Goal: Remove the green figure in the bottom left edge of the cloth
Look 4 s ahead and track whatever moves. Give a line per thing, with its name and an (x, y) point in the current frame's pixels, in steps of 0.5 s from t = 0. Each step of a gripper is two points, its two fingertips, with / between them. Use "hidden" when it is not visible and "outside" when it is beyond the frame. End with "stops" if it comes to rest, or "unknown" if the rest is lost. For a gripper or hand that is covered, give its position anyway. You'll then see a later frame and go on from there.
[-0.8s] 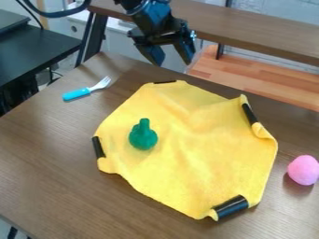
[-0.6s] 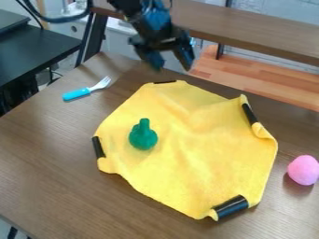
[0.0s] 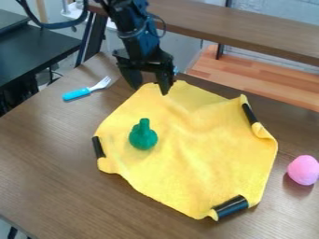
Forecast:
green toy broccoli figure: (143, 136) (143, 136) (144, 136) (148, 140) (165, 144) (172, 150) (128, 150) (89, 137) (50, 124)
yellow cloth: (187, 147) (187, 147) (187, 147) (190, 150) (193, 154) (196, 158) stops
black robot gripper: (137, 90)/(164, 95) (133, 106)/(161, 116) (137, 122)/(159, 132) (142, 131)/(157, 139) (159, 134)/(172, 143) (165, 139)/(179, 148) (121, 140)/(134, 147) (81, 128)/(94, 134) (41, 116)/(54, 121)

